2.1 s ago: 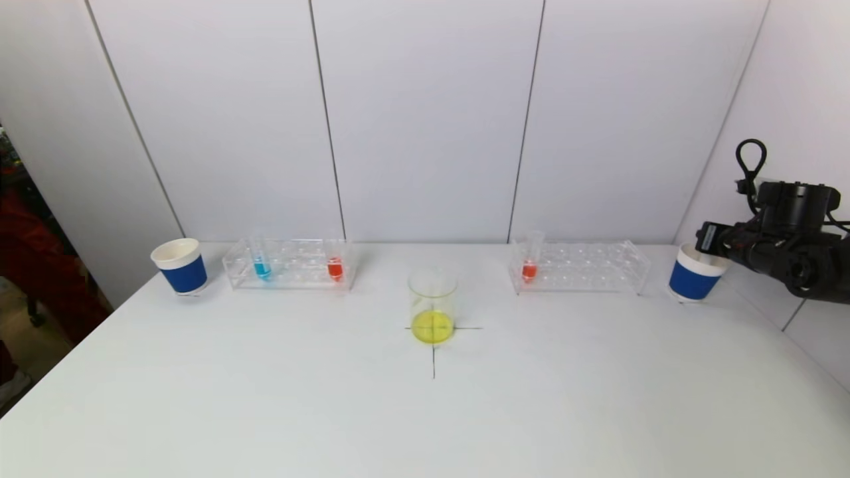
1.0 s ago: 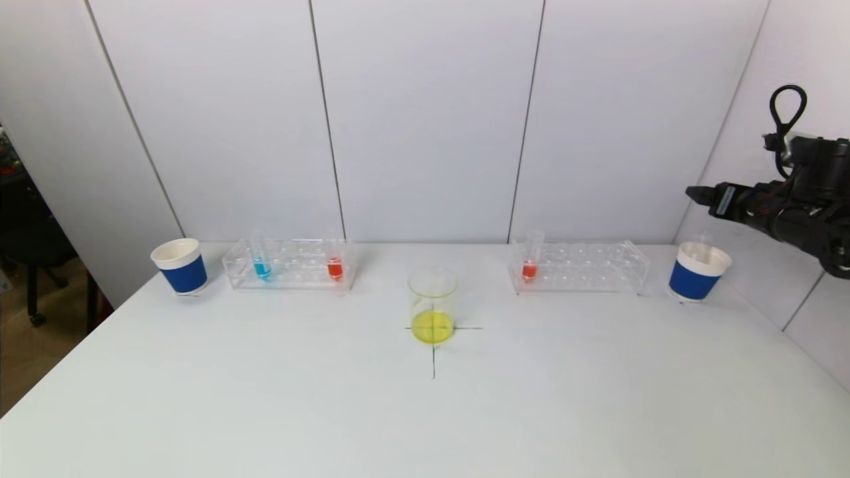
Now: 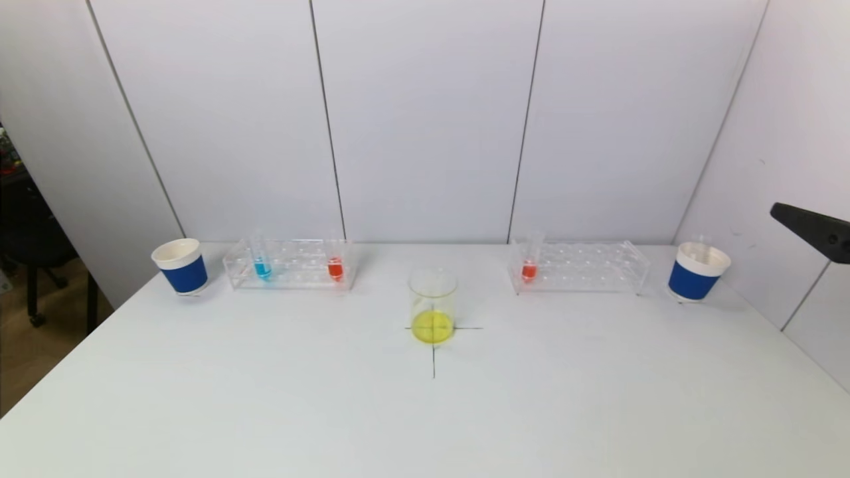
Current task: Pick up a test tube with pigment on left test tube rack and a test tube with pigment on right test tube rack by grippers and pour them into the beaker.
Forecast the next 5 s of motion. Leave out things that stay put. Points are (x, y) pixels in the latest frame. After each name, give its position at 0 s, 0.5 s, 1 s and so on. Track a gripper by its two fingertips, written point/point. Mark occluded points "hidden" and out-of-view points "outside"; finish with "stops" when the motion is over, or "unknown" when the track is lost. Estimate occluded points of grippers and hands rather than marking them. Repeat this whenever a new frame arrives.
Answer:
robot's right gripper: (787, 196)/outside outside outside outside outside outside stops

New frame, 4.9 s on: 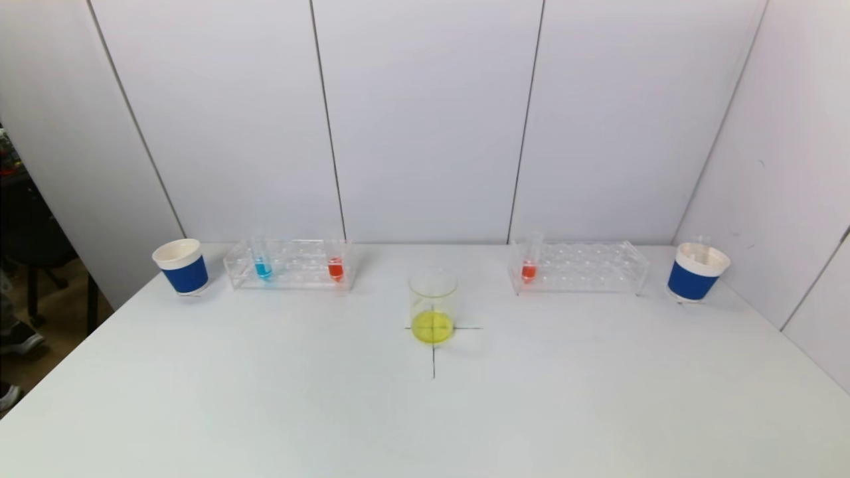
robot's left gripper: outside outside/(98, 142) (119, 148)/(197, 153) (179, 171)/(242, 176) (199, 198)/(255, 201) (211, 215)/(264, 218) (216, 224)/(267, 227) (219, 228)/(269, 231) (221, 229)/(271, 232) stops

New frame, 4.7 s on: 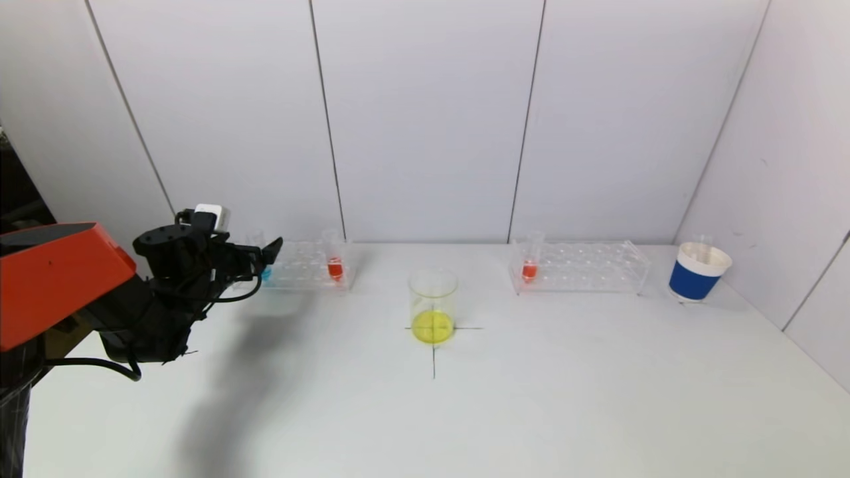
test tube with blue liquid: (259, 258) (259, 258) (259, 258) (259, 258) (259, 258) (259, 257) (259, 256) (258, 249) (256, 218) (258, 170) (272, 115)
robot's left gripper: (225, 231)/(274, 234) (227, 233)/(276, 237) (229, 234)/(277, 238) (229, 232)/(277, 236) (235, 231)/(273, 234) (249, 231)/(260, 232) (249, 232)/(260, 233) (248, 227)/(258, 228) (243, 198)/(254, 199) (244, 142)/(256, 143) (257, 78)/(271, 80)

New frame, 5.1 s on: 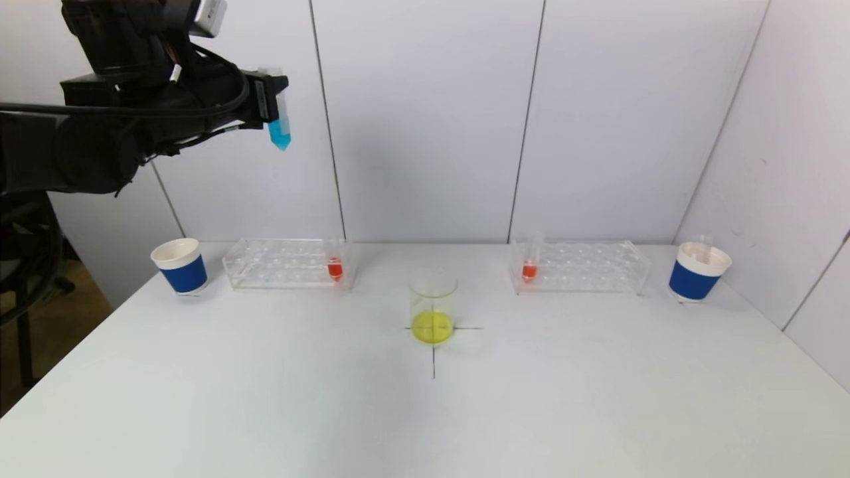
test tube with blue liquid: (275, 108) (321, 99) (354, 126) (380, 147) (391, 164) (398, 182) (404, 201) (411, 223) (413, 233) (412, 236) (411, 240)
robot's left gripper: (261, 71)/(274, 73) (312, 53)/(325, 58) (357, 83)/(368, 91) (384, 110)/(392, 121) (402, 139)/(406, 153) (409, 154)/(412, 169) (416, 184)/(418, 198) (426, 212)/(426, 225) (426, 221)/(425, 234) (425, 224)/(424, 237) (424, 229)/(423, 241)

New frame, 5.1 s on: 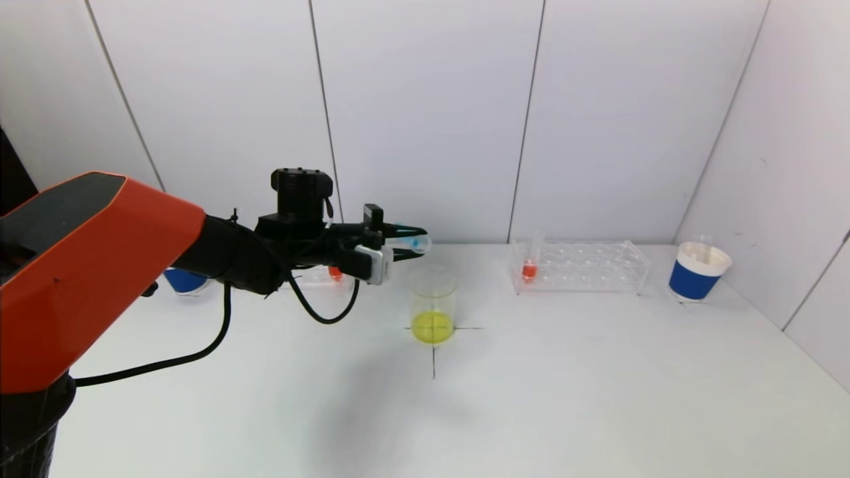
test tube with blue liquid: (410, 240) (410, 239) (409, 238) (411, 237) (416, 234) (417, 226) (418, 219) (418, 219) (417, 220) (409, 206) (401, 191)
robot's left gripper: (424, 229)/(423, 242) (424, 229)/(422, 241) (423, 231)/(421, 242) (424, 233)/(421, 243) (430, 230)/(426, 240) (431, 222)/(427, 232) (433, 215)/(429, 225) (434, 215)/(429, 225) (432, 216)/(428, 227) (426, 195)/(425, 209) (415, 175)/(419, 189)

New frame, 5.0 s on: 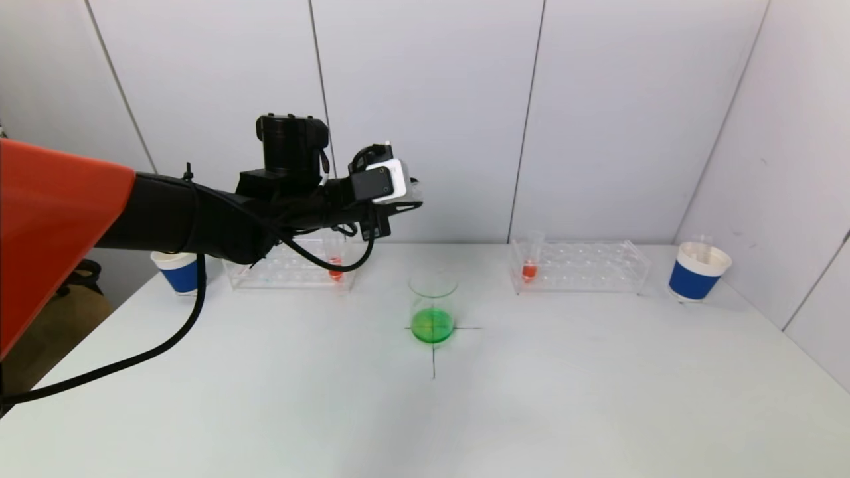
test tube with blue liquid: (401, 191) (382, 143) (332, 131) (254, 142) (178, 154) (140, 176) (144, 191) (152, 205) (162, 222) (168, 231) (168, 234)
robot's left gripper: (415, 175)/(419, 189) (385, 104)/(396, 113) (324, 92)/(337, 98) (243, 108)/(256, 112) (172, 120)/(186, 123) (136, 144)/(150, 145) (136, 163)/(149, 163) (144, 176)/(157, 175) (155, 192)/(167, 192) (161, 202)/(173, 201) (158, 199)/(170, 198)

